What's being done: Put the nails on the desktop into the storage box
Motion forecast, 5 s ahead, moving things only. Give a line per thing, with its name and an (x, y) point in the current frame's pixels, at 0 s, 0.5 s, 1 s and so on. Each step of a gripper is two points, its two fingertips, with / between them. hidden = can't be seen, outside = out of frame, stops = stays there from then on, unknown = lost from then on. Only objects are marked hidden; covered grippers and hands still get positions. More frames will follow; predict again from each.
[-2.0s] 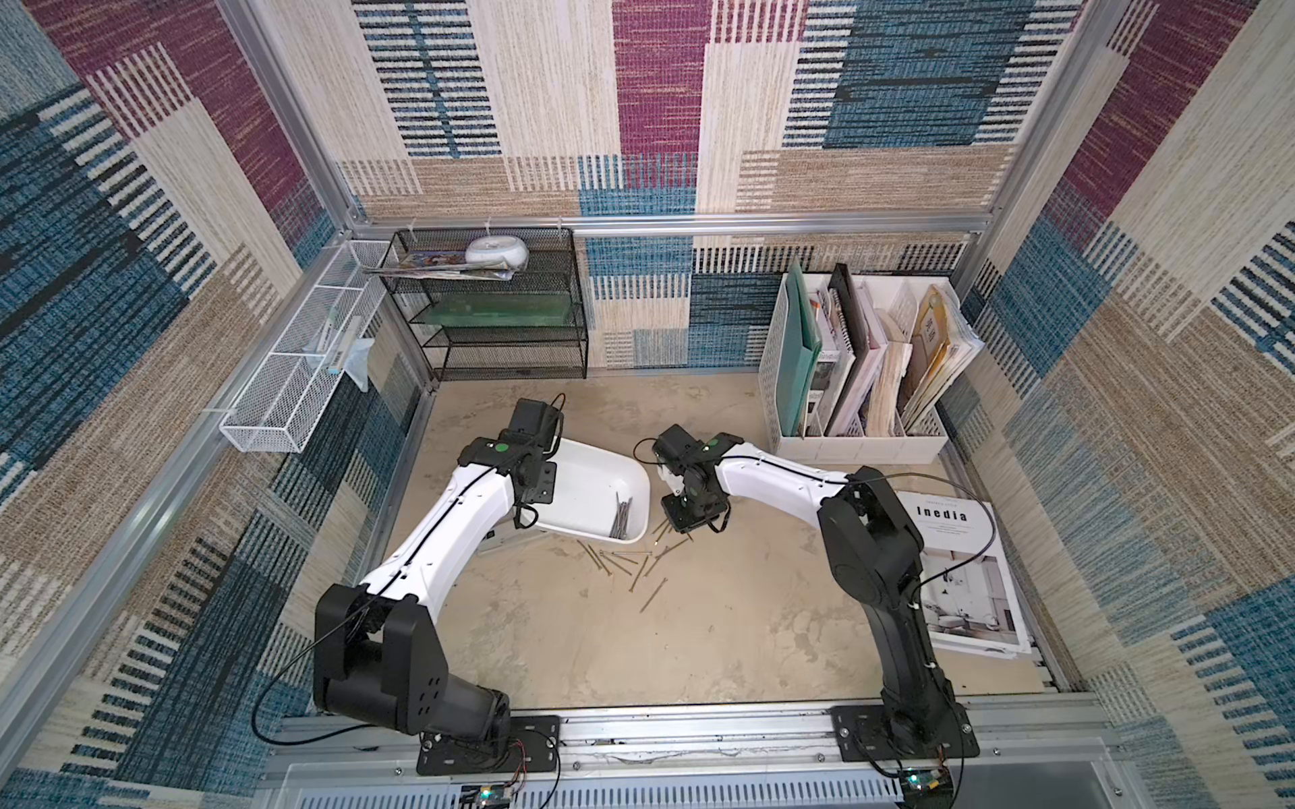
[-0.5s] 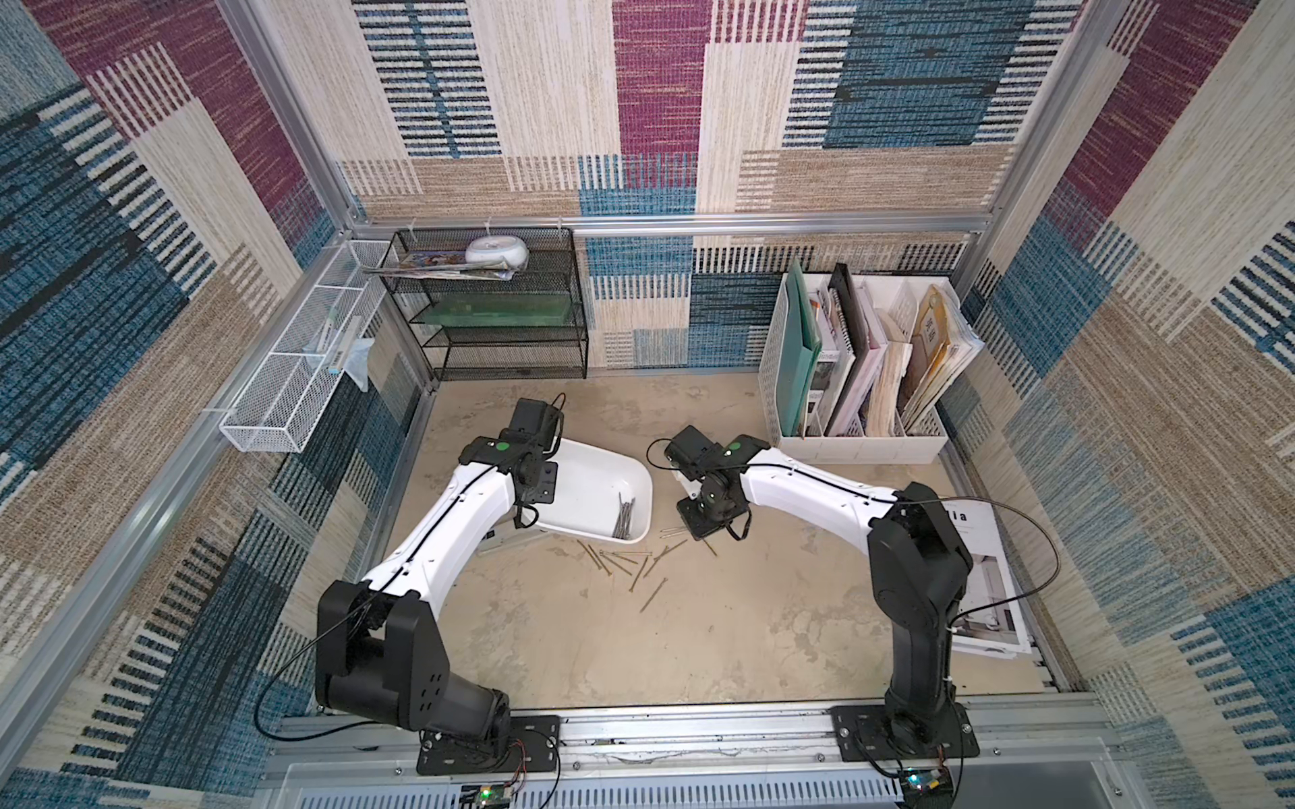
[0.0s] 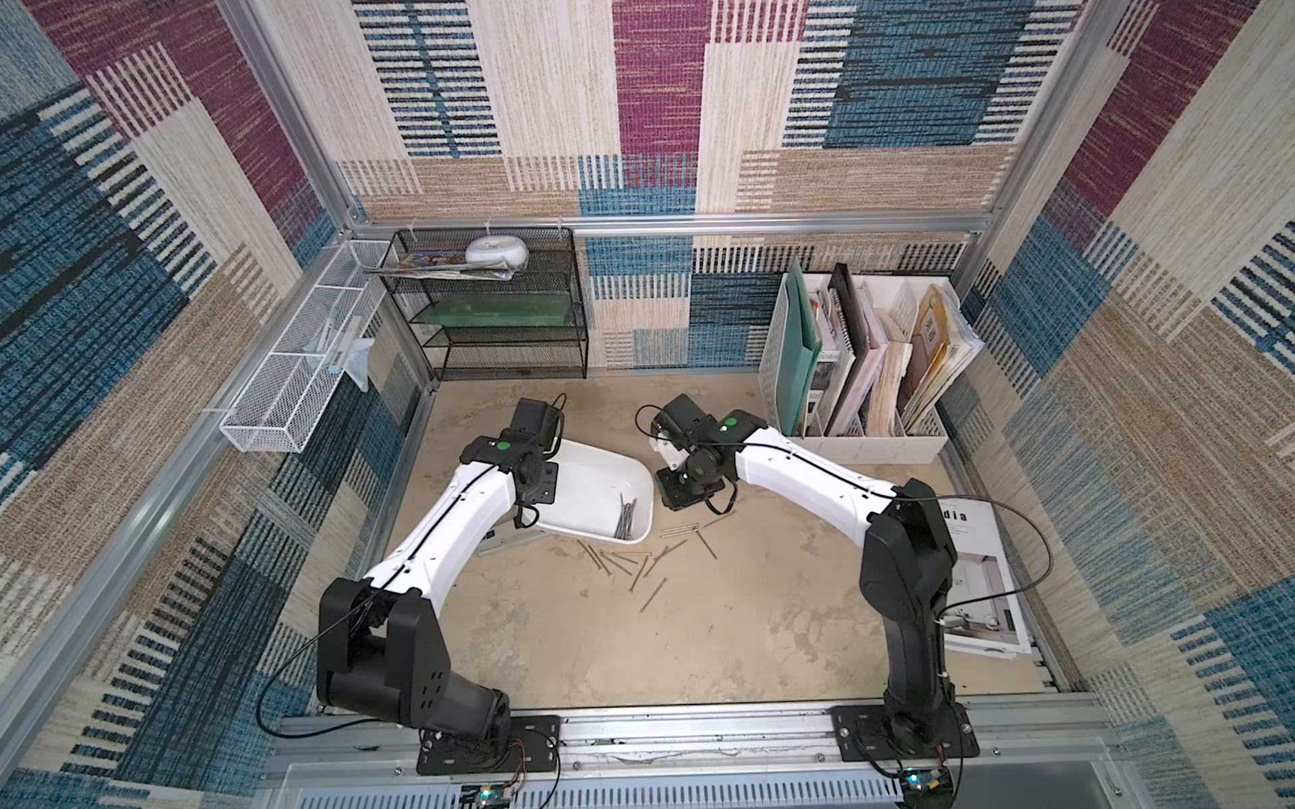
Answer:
thin metal nail: (710, 522) (712, 526) (712, 524) (720, 524) (725, 511) (656, 479) (628, 509) (630, 516) stops
thin metal nail: (686, 530) (686, 530) (686, 530) (686, 530) (686, 530) (686, 530) (686, 530) hidden hidden hidden (714, 543)
robot's right gripper: (665, 502)/(679, 497) (715, 526)/(740, 525) (712, 520)/(738, 520) (724, 525)/(739, 523) (731, 511)/(732, 511) (618, 480)/(619, 480) (606, 479)/(614, 480) (686, 535)/(706, 530) (698, 547)/(716, 538) (707, 546)/(709, 545) (708, 533)/(710, 532)

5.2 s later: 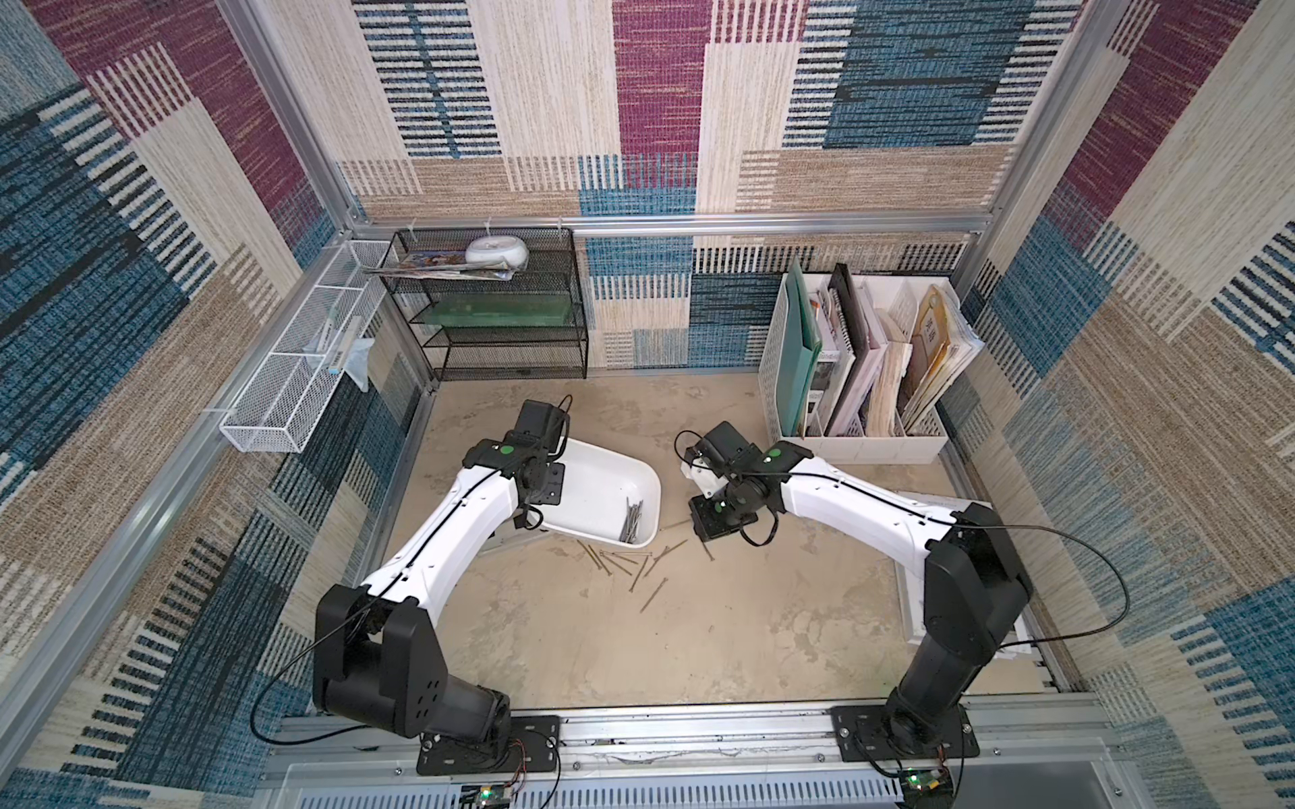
thin metal nail: (700, 534) (638, 520) (607, 517) (623, 522) stops
thin metal nail: (704, 544) (703, 544) (702, 544) (702, 544) (702, 544) (702, 547) hidden (615, 481) (607, 496) (613, 517) (623, 520)
robot's right gripper: (695, 531)/(697, 530) (610, 499)/(611, 499) (596, 509)/(597, 510) (615, 482)/(628, 485) (698, 541)/(714, 538) (697, 554)/(712, 548) (710, 554)/(712, 553) (658, 488)/(660, 488) (596, 509)/(597, 509) (594, 517)/(605, 519) (631, 502)/(645, 503)

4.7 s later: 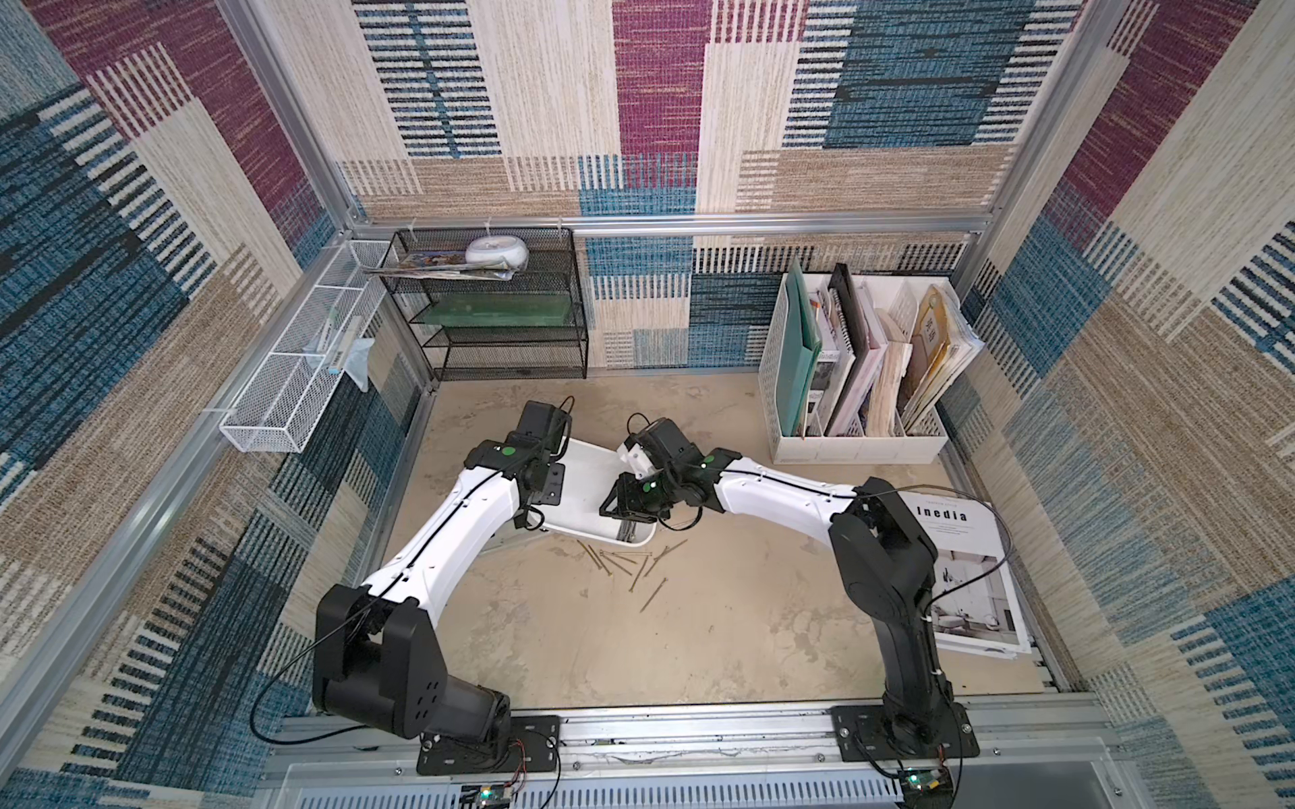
white storage box: (599, 491) (599, 491) (599, 490) (606, 483) (624, 466) (630, 463) (636, 459) (641, 453) (646, 442) (650, 433) (653, 429)
thin metal nail: (627, 526) (631, 521) (630, 516) (638, 505) (659, 482) (667, 480) (669, 481) (678, 471) hidden hidden hidden
thin metal nail: (623, 526) (627, 521) (626, 516) (634, 505) (655, 482) (663, 480) (665, 481) hidden hidden hidden hidden
thin metal nail: (621, 524) (625, 517) (624, 512) (632, 501) (653, 480) (662, 478) (665, 479) hidden hidden hidden hidden
robot's left gripper: (528, 485)/(532, 485) (528, 485)/(532, 485) (528, 485)/(532, 485) (538, 478)/(542, 478) (564, 452)/(568, 452) (561, 454)/(581, 454) (585, 501)/(612, 506) (663, 551)/(682, 574) (667, 529)/(683, 550) (668, 514)/(683, 533) (674, 518)/(685, 532)
robot's right gripper: (600, 511)/(612, 513) (656, 511)/(670, 512) (648, 506)/(659, 506) (657, 491)/(660, 491) (680, 464)/(683, 464) (688, 464)/(692, 464) (691, 464)/(694, 464) (697, 461)/(700, 461) (704, 451)/(708, 451) (705, 437)/(708, 437) (707, 432)/(710, 432)

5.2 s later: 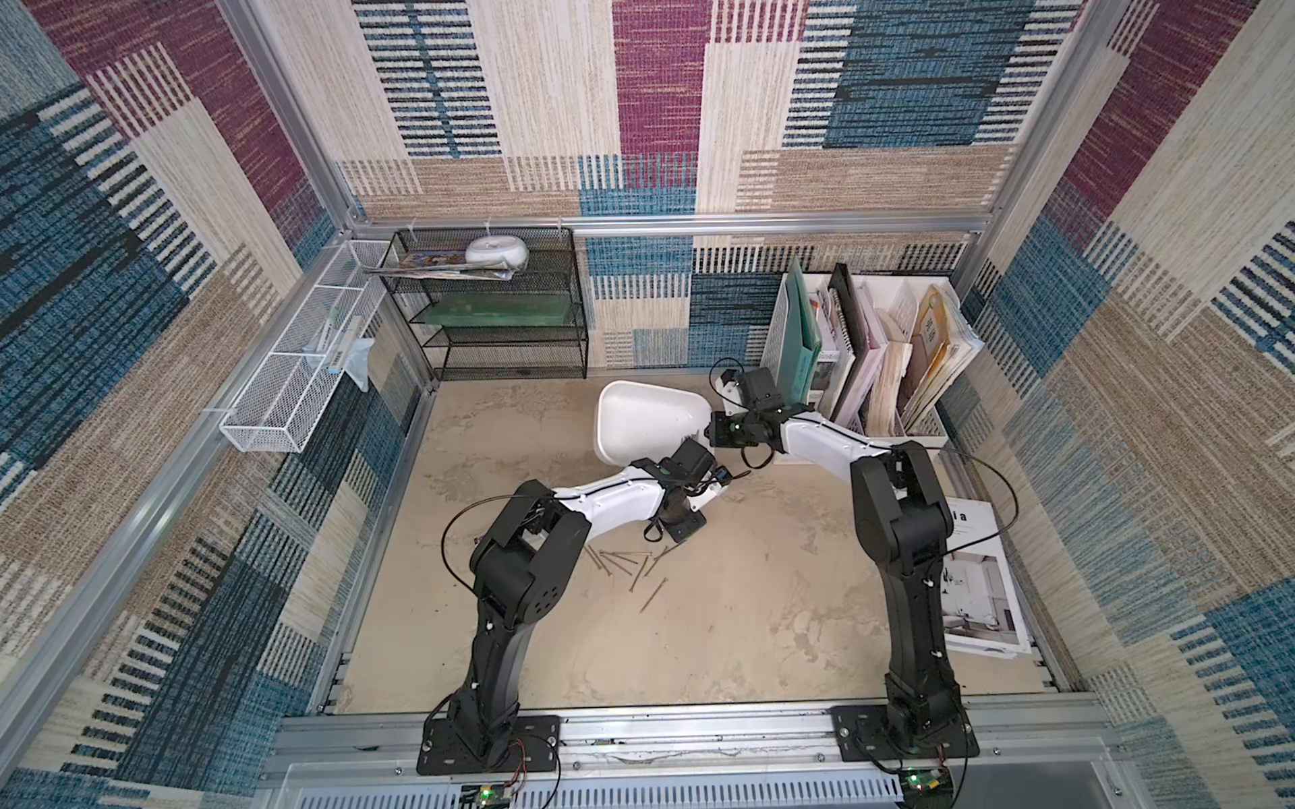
white storage box: (654, 427) (658, 431) (657, 451) (653, 465) (652, 466) (661, 455) (673, 442) stops
thin metal nail: hidden hidden (690, 489) (688, 493) (687, 494) (695, 484) (709, 471) hidden hidden hidden hidden
thin metal nail: hidden hidden (686, 489) (684, 493) (683, 494) (691, 484) (706, 469) hidden hidden hidden hidden
thin metal nail: hidden hidden (684, 489) (682, 493) (681, 494) (690, 483) (705, 469) hidden hidden hidden hidden
robot's left gripper: (682, 522)/(683, 523) (682, 510)/(683, 511) (668, 456)/(669, 457) (642, 470)/(643, 471) (623, 470)/(640, 473) (634, 546)/(652, 556) (670, 547)/(685, 560) (681, 545)/(688, 552) (689, 543)/(690, 544) (691, 515)/(692, 516) (686, 425)/(687, 426)
robot's right gripper: (707, 432)/(710, 433) (710, 438)/(713, 438) (705, 459)/(708, 460) (705, 479)/(708, 480) (705, 480)/(708, 480) (715, 468)/(718, 468) (728, 454)/(731, 455) stops

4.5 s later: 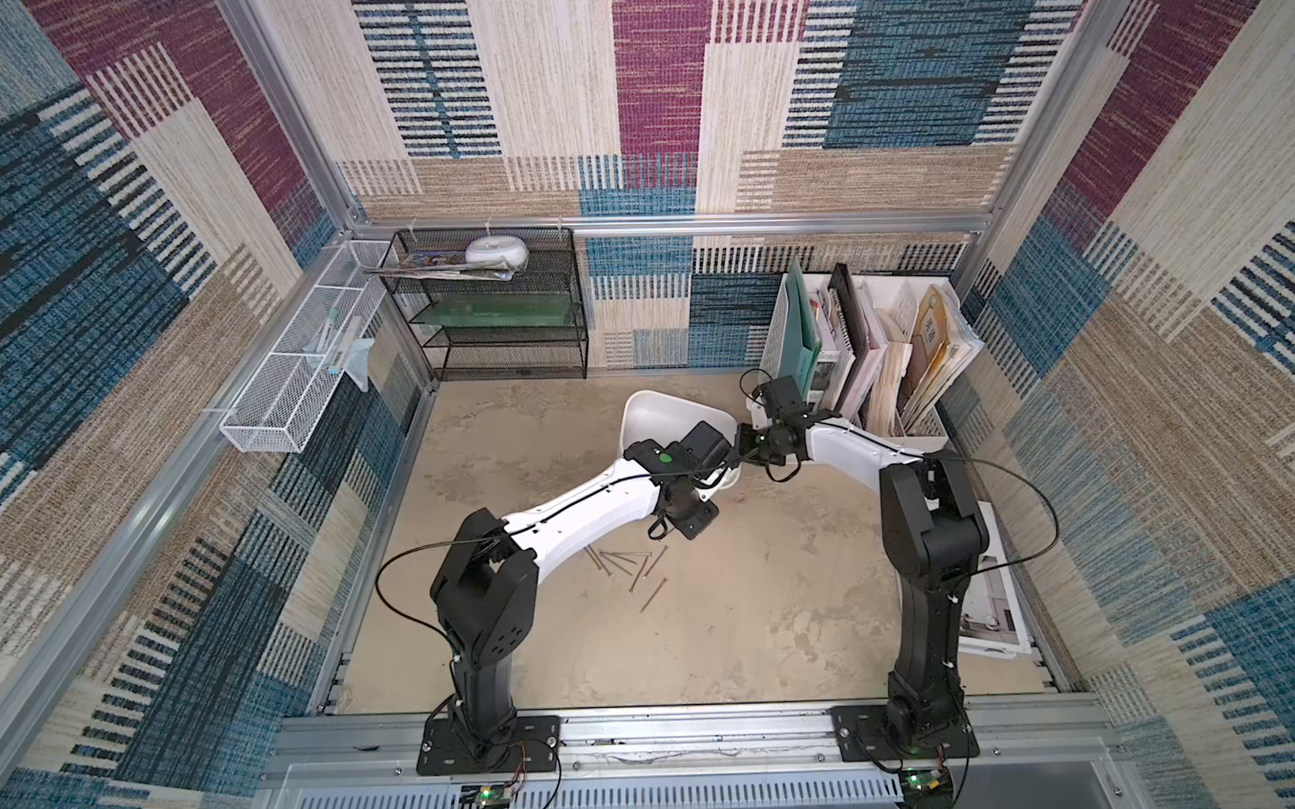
robot's left gripper: (691, 515)/(692, 516) (686, 425)/(687, 426) (672, 453)/(673, 453) (670, 439)/(671, 439) (661, 448)/(668, 449) (622, 471)/(639, 475) (646, 580)/(662, 590) (656, 591)/(664, 596) (667, 567)/(669, 568) (694, 439)/(696, 439) (682, 469)/(683, 469)

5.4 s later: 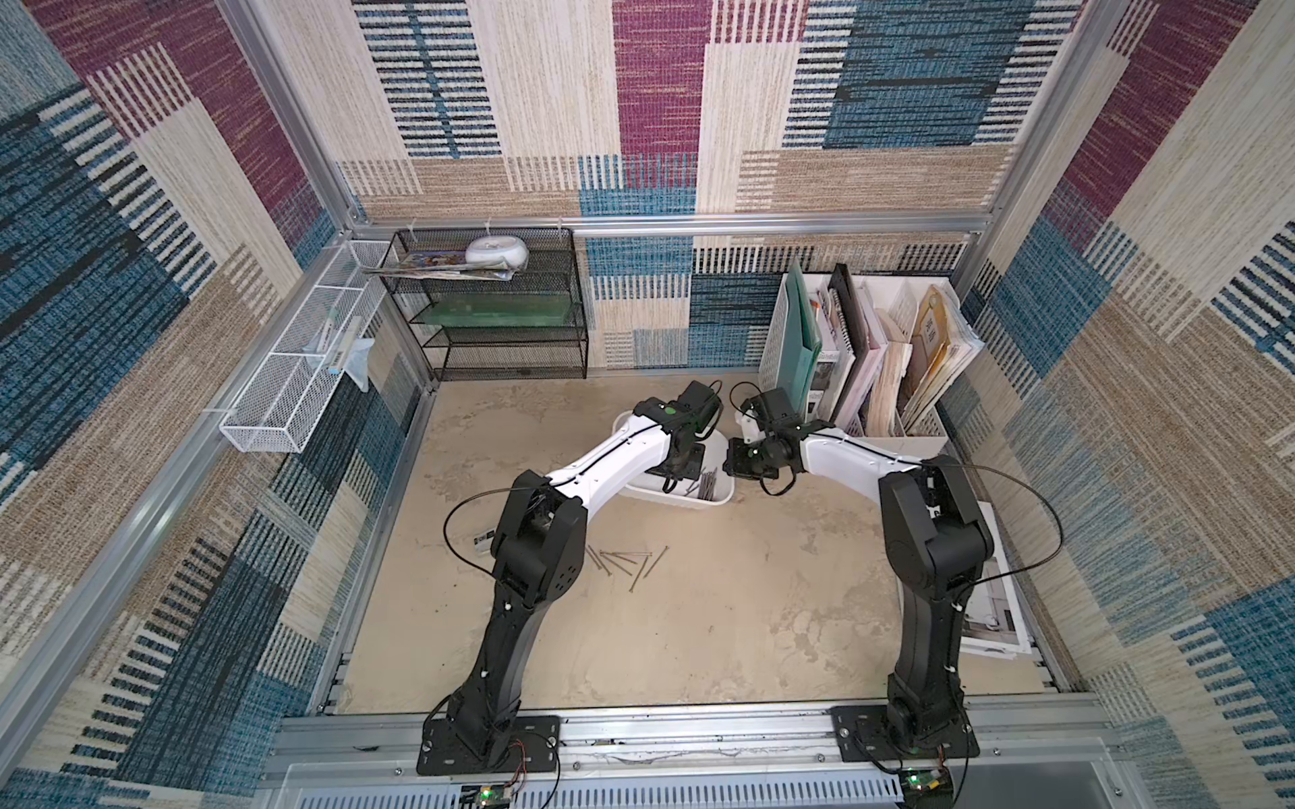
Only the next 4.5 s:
thin metal nail: (694, 485) (696, 489) (702, 491) (708, 477) stops
thin metal nail: (656, 560) (656, 560) (656, 560) hidden hidden hidden hidden hidden hidden (700, 481)
robot's left gripper: (673, 469)/(675, 469) (656, 467)/(672, 469) (611, 528)/(630, 529) (646, 557)/(663, 562) (658, 554)/(672, 560) (665, 560)/(667, 560) (672, 532)/(673, 533) (706, 438)/(708, 439) (696, 468)/(697, 469) (692, 456)/(693, 456)
robot's right gripper: (724, 468)/(727, 468) (725, 476)/(728, 477) (736, 480)/(740, 481) (744, 462)/(748, 464) stops

